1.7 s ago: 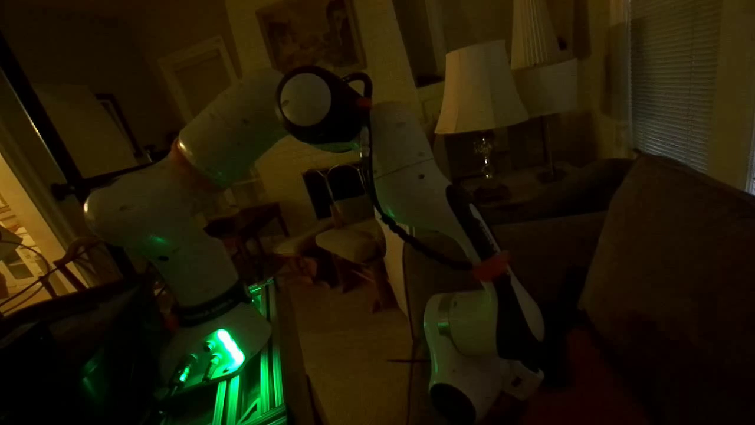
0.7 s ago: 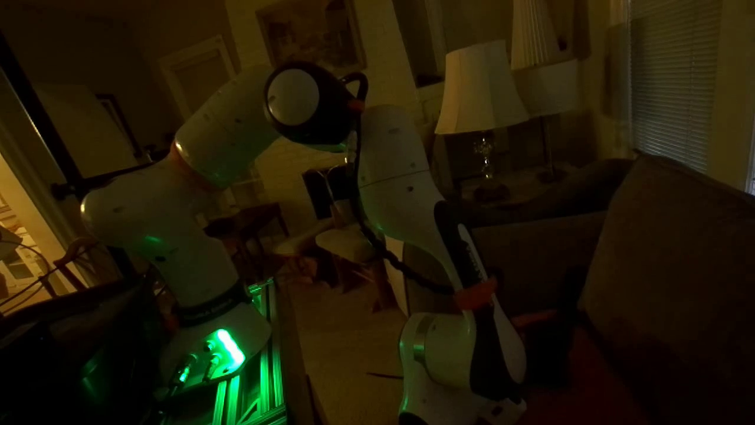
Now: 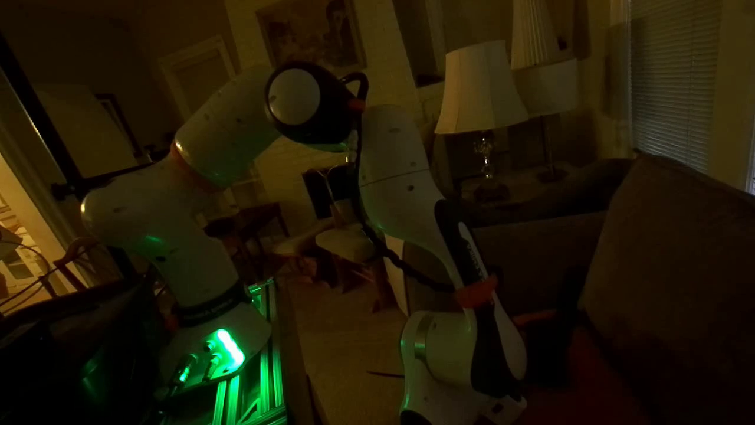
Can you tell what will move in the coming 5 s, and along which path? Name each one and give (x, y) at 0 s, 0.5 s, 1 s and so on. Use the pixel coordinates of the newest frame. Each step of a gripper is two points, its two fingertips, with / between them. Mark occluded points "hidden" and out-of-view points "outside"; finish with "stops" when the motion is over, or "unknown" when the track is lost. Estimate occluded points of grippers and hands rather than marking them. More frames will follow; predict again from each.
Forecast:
gripper: (510, 328)/(509, 326) (511, 327)/(510, 324) (507, 329)/(506, 327) (505, 325)/(504, 323) (505, 311)/(504, 309) (503, 322)/(502, 320) (508, 333)/(507, 330) (513, 329)/(512, 327) stops

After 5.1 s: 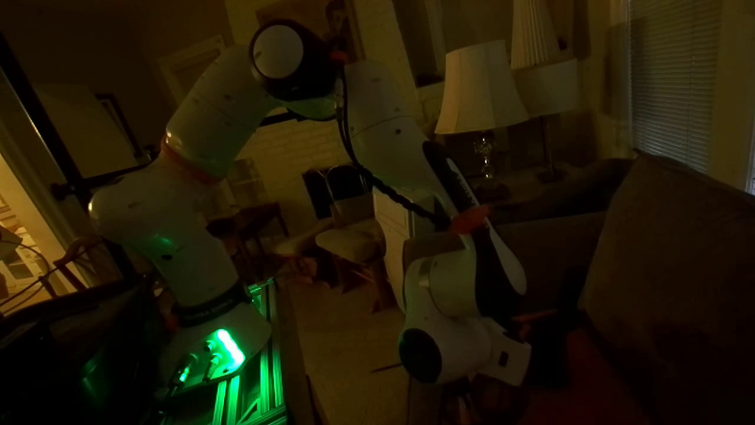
gripper: (515, 327)/(513, 324) (515, 331)/(514, 329) (516, 336)/(515, 333) (514, 339)/(513, 337) (512, 338)/(510, 336) (515, 339)/(514, 336) stops

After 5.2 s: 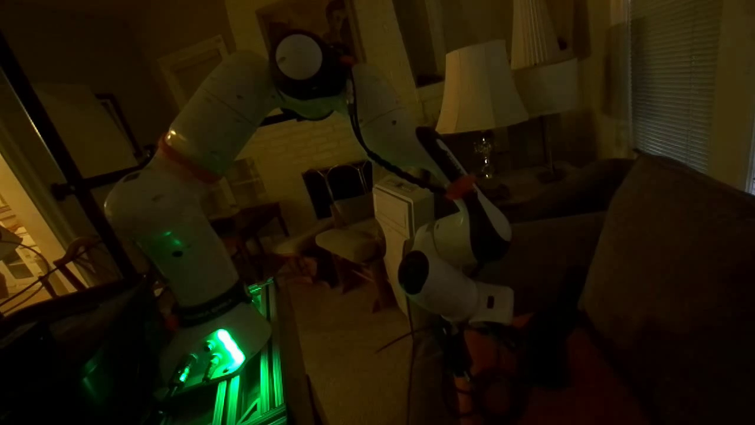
gripper: (517, 336)/(516, 334) (517, 337)/(515, 335) (517, 338)/(515, 336) (517, 339)/(515, 338) (516, 339)/(514, 337) (516, 340)/(514, 339) (516, 338)/(515, 337) (511, 336)/(509, 335) (506, 316)/(505, 314) (491, 283)/(490, 281) (459, 244)/(458, 242)

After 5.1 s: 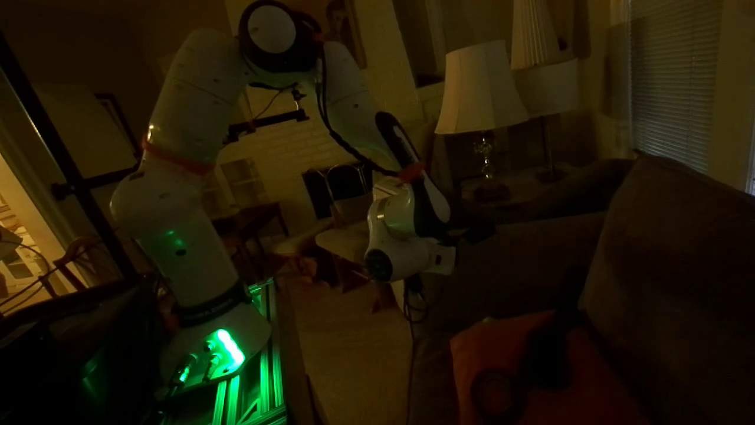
gripper: (454, 240)/(453, 238) (446, 217)/(446, 215) (448, 207)/(447, 205) (430, 228)/(430, 226) (413, 239)/(413, 237) (410, 242)/(410, 241) (416, 233)/(415, 231) (418, 235)/(418, 233) stops

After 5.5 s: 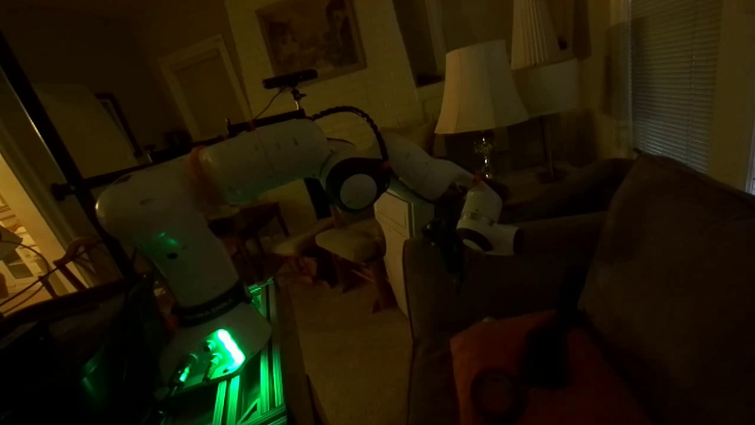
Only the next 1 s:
gripper: (427, 240)/(424, 230) (435, 248)/(428, 226) (456, 249)/(445, 227)

